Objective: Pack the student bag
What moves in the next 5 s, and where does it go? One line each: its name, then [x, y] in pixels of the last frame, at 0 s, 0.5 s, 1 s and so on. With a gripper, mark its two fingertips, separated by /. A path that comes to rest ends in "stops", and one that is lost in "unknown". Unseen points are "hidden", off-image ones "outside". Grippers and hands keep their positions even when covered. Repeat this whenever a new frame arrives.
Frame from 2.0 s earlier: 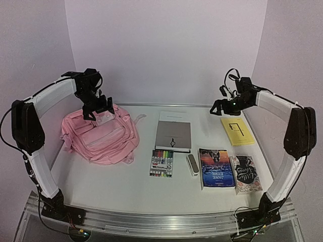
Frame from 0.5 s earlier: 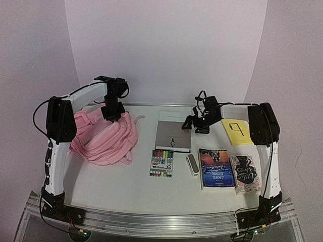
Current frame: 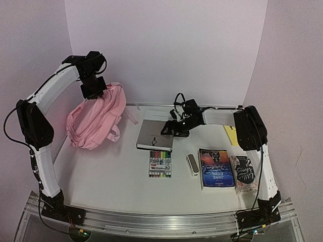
pink backpack: [97, 117] [94, 109] [96, 102] [95, 104] [94, 104] [96, 101] [109, 100] [137, 113] [146, 123] [148, 123] [149, 122]
grey and white book: [156, 131] [136, 133] [134, 133] [134, 133] [130, 134] [117, 145] [107, 157] [107, 157] [106, 157] stops
pack of coloured markers: [160, 164] [148, 170] [146, 171] [146, 171] [145, 173] [142, 179] [141, 187] stops
robot's left gripper: [98, 98]/[100, 97] [91, 88]/[93, 87] [89, 80]/[92, 79] [89, 80]/[91, 79] [87, 77]/[90, 76] [87, 73]/[89, 71] [104, 71]/[106, 70] [147, 98]/[149, 98] [150, 112]/[153, 113] [151, 98]/[153, 98] [117, 98]/[128, 92]
robot's right gripper: [162, 134]/[174, 136] [142, 151]/[151, 148] [149, 141]/[163, 140] [151, 109]/[164, 111] [150, 117]/[159, 119] [134, 130]/[138, 130] [134, 132]/[142, 135] [202, 90]/[210, 99] [193, 111]/[202, 118] [179, 115]/[189, 121] [184, 121]/[194, 129]

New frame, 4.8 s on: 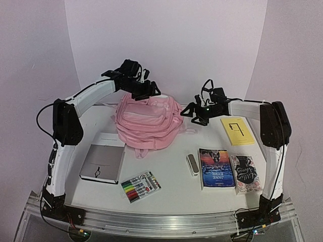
pink backpack: [149, 123] [148, 121] [147, 120] [155, 121] [161, 123] stops
grey and white book: [104, 158] [104, 158] [104, 158] [104, 158] [104, 158] [104, 158] [104, 158] [104, 158] [104, 158] [101, 160] [94, 164]
robot's left gripper: [148, 97]/[159, 94] [108, 103]/[118, 98] [117, 117]/[121, 115] [128, 117]/[128, 117] [134, 107]/[139, 105] [121, 124]/[131, 118] [114, 119]/[123, 112] [110, 128]/[122, 120] [114, 137]/[128, 134] [108, 147]/[124, 147] [93, 150]/[110, 150]
robot's right gripper: [182, 114]/[192, 121] [176, 124]/[187, 132] [167, 129]/[176, 136] [175, 117]/[183, 123] [186, 111]/[196, 117] [163, 105]/[174, 102] [144, 132]/[151, 128] [138, 139]/[149, 130] [147, 131]/[148, 131] [153, 128]/[154, 127] [142, 126]/[149, 121]

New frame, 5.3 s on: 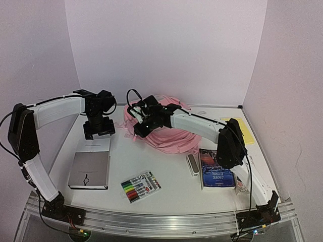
pink backpack: [162, 124] [162, 124] [162, 124] [163, 124] [164, 125] [164, 125] [164, 125] [163, 126] [160, 129] [158, 129] [157, 126]
robot's left gripper: [93, 139]/[110, 135] [104, 134]/[119, 128] [112, 137]/[125, 132] [116, 134]/[129, 132] [125, 136]/[135, 137] [130, 140]/[138, 141] [135, 139]/[139, 140] [139, 141]/[139, 141] [142, 151]/[142, 151] [139, 149]/[139, 149] [138, 146]/[138, 146]
robot's right gripper: [137, 132]/[142, 127] [145, 133]/[145, 133] [146, 128]/[146, 128] [145, 128]/[145, 128] [142, 115]/[146, 114] [147, 125]/[159, 121] [188, 115]/[201, 116] [188, 133]/[197, 134] [192, 134]/[192, 134] [184, 128]/[194, 129] [156, 137]/[163, 127]

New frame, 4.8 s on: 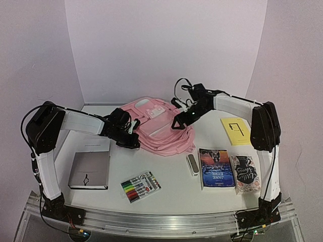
robot's left gripper: [138, 146]/[139, 146] [138, 146]/[139, 146] [137, 144]/[137, 144] [143, 145]/[143, 145] [150, 145]/[151, 145] [151, 146]/[152, 146] [165, 144]/[171, 147] [140, 118]/[153, 121] [128, 125]/[141, 126] [124, 128]/[136, 125] [132, 133]/[133, 132]
robot's right gripper: [173, 128]/[182, 122] [156, 141]/[161, 131] [155, 139]/[156, 136] [149, 130]/[149, 129] [147, 130]/[148, 129] [149, 127]/[149, 127] [150, 125]/[150, 125] [153, 121]/[163, 123] [164, 134]/[175, 132] [171, 146]/[183, 144] [172, 143]/[183, 140]

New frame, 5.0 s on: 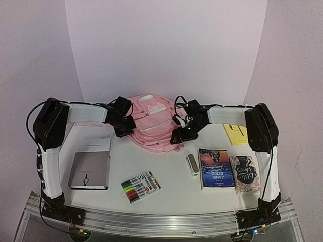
robot's left gripper: [132, 133]/[133, 133] [134, 129]/[134, 129] [134, 127]/[134, 127] [134, 127]/[135, 127] [134, 128]/[134, 128] [130, 127]/[130, 126] [125, 127]/[125, 126] [126, 121]/[132, 119] [140, 122]/[148, 126] [149, 144]/[153, 149] [146, 149]/[146, 149]
robot's right gripper: [172, 142]/[183, 140] [179, 134]/[189, 133] [164, 141]/[175, 138] [160, 151]/[171, 149] [162, 143]/[168, 143] [170, 144]/[170, 144] [176, 139]/[176, 139] [165, 146]/[165, 146] [160, 149]/[160, 149] [160, 148]/[160, 148] [164, 146]/[164, 146]

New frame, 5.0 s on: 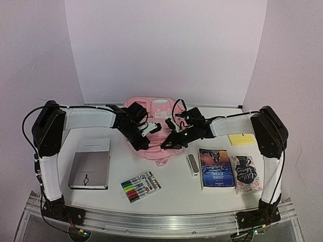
pink backpack: [155, 128] [157, 125] [157, 127] [155, 128] [150, 127] [142, 125] [140, 127] [139, 128] stops
robot's left gripper: [147, 149]/[147, 149] [132, 141]/[134, 144] [152, 136]/[155, 145] [156, 147]/[156, 147] [146, 144]/[146, 144] [131, 140]/[131, 140] [134, 143]/[134, 144] [134, 146]/[134, 146] [132, 146]/[133, 147] [132, 147]/[133, 147] [132, 143]/[136, 150]
robot's right gripper: [163, 146]/[163, 146] [177, 143]/[177, 144] [170, 146]/[170, 146] [170, 146]/[170, 146] [174, 141]/[174, 141] [185, 135]/[188, 136] [160, 138]/[166, 139] [159, 144]/[163, 145] [157, 146]/[160, 147] [156, 147]/[158, 148] [156, 147]/[156, 147]

